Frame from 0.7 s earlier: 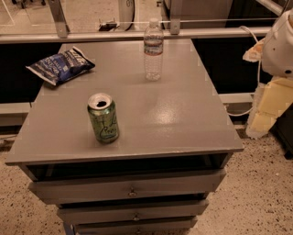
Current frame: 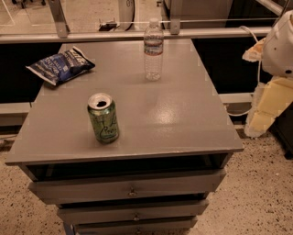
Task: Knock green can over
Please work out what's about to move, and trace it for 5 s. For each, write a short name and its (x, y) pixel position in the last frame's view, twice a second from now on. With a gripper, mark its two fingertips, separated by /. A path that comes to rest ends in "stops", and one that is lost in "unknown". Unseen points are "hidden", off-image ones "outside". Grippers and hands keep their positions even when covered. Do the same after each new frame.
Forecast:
green can: (103, 118) (103, 118) (103, 118) (103, 118) (103, 118) (103, 118) (103, 118) (110, 111) (128, 95) (143, 83) (148, 91)
robot gripper: (251, 134)/(243, 57) (211, 132)/(212, 64) (162, 131)/(169, 70) (156, 129)/(164, 68) (133, 132)/(143, 73) (106, 136)/(119, 81) (89, 137)/(103, 95) (94, 121)/(102, 100) (114, 106)/(120, 85) (132, 98)/(137, 76) (141, 109)/(144, 87)

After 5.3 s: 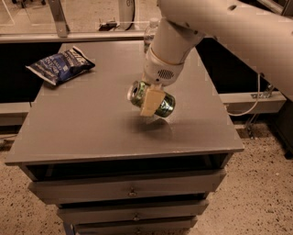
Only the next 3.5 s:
green can: (152, 99) (152, 103) (154, 107) (153, 107) (153, 105) stops
robot gripper: (146, 120)/(148, 97) (145, 124)/(146, 101) (144, 129)/(146, 105) (146, 136)/(148, 89) (147, 139)/(149, 83) (150, 137)/(151, 80) (154, 131)/(158, 73) (157, 127)/(164, 69)

